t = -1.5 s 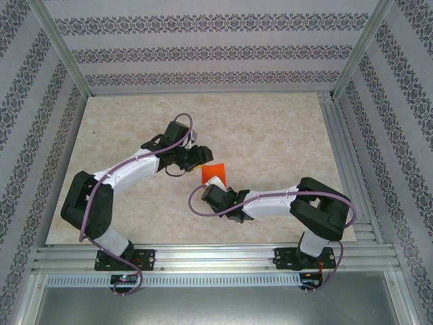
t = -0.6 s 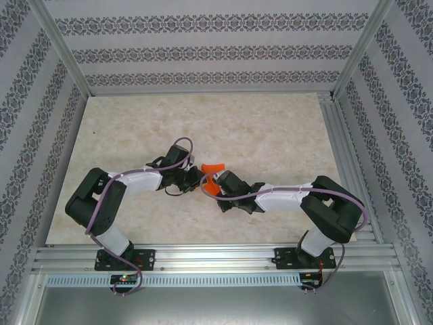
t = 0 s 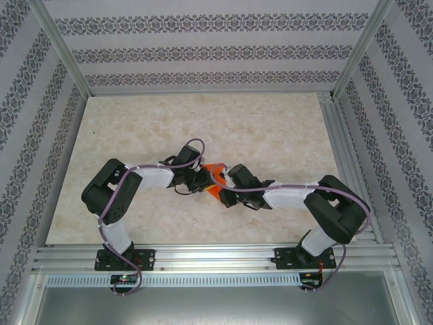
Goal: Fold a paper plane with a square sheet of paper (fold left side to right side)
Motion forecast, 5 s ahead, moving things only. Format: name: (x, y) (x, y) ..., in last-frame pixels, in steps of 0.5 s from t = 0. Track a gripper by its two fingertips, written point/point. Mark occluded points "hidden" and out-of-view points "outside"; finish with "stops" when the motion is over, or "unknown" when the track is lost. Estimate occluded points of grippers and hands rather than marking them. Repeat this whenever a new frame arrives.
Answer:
robot's right gripper: (220, 197)/(221, 196) (218, 195)/(224, 193) (220, 179)/(224, 179) (216, 179)/(220, 179) (216, 178)/(218, 179) (218, 178)/(220, 178) (222, 177)/(222, 177) (223, 178)/(224, 178) stops

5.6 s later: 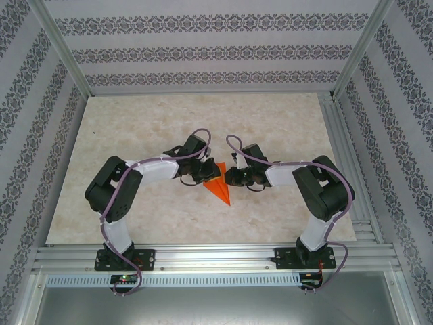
robot's right gripper: (224, 180)/(225, 180) (224, 180)/(225, 181) (224, 181)/(225, 181) (224, 178)/(229, 179) (219, 190)/(222, 190) (219, 193)/(223, 193) (221, 195)/(225, 195) (222, 195)/(226, 195) (226, 197)/(229, 197) (220, 200)/(223, 200) (221, 199)/(224, 199)

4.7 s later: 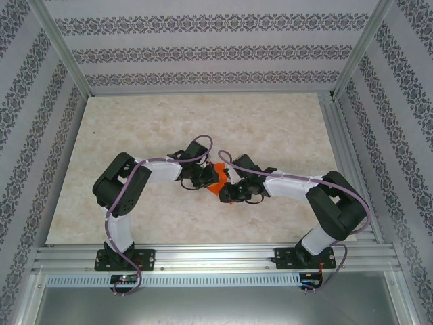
robot's left gripper: (217, 183)/(218, 182) (217, 183)/(218, 182) (217, 183)/(218, 182) (217, 183)/(218, 182) (217, 183)/(218, 182) (217, 177)/(219, 176) (222, 189)/(223, 189) (224, 190)/(225, 189) (222, 188)/(223, 188) (213, 177)/(214, 176) (206, 166)/(207, 166)

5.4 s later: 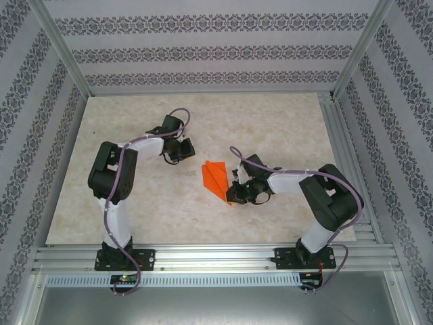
robot's left gripper: (191, 155)/(193, 155) (218, 171)/(221, 171) (216, 178)/(218, 178) stops
robot's right gripper: (227, 202)/(227, 202) (227, 202)/(227, 202) (227, 201)/(228, 201) (225, 190)/(226, 190) (224, 190)/(225, 190) (229, 195)/(229, 195) (228, 194)/(229, 194) (229, 200)/(230, 200) (231, 200)/(231, 200) (234, 201)/(235, 202) (240, 204)/(243, 205)

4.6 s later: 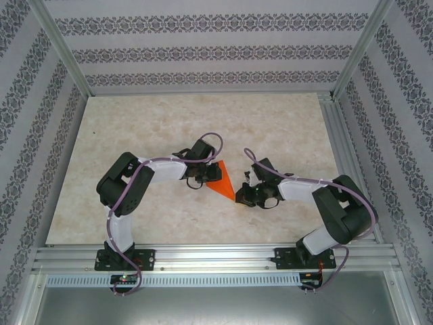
orange paper: (219, 179) (219, 179) (219, 179) (219, 179) (220, 178) (223, 164) (224, 155) (225, 146) (227, 145) (228, 155) (229, 164)
robot's left gripper: (217, 177)/(219, 177) (216, 176)/(220, 176) (207, 164)/(214, 161) (212, 175)/(219, 172) (218, 173)/(221, 171) (222, 161)/(223, 160) (223, 135)/(224, 135) (224, 136)/(225, 136) (221, 139)/(225, 136) (167, 144)/(180, 139) (133, 162)/(150, 152)
robot's right gripper: (235, 202)/(236, 202) (241, 198)/(245, 200) (234, 184)/(242, 186) (233, 180)/(243, 182) (236, 180)/(247, 182) (236, 169)/(250, 175) (232, 162)/(237, 167) (229, 162)/(231, 165) (233, 165)/(234, 165) (238, 177)/(238, 177) (240, 177)/(241, 177)

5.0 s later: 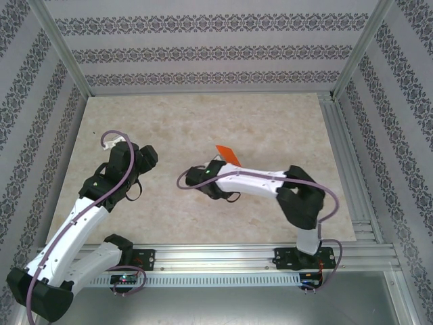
orange paper: (229, 164) (224, 178) (224, 179) (225, 179) (227, 179) (228, 178) (229, 177) (228, 176) (227, 176) (227, 177) (227, 179)
robot's left gripper: (133, 162)/(150, 152) (130, 163)/(148, 152) (162, 169)/(176, 162) (200, 173)/(210, 167) (216, 173)/(223, 170) (221, 171)/(221, 171) (222, 166)/(222, 166) (223, 168)/(223, 168) (218, 167)/(219, 167) (192, 168)/(202, 166) (211, 194)/(223, 197)
robot's right gripper: (240, 177)/(240, 177) (227, 194)/(232, 187) (223, 192)/(241, 184) (247, 173)/(266, 177) (253, 175)/(269, 181) (246, 172)/(256, 178) (238, 160)/(243, 163) (233, 165)/(235, 166) (233, 166)/(234, 166) (231, 169)/(231, 169) (235, 172)/(235, 172)

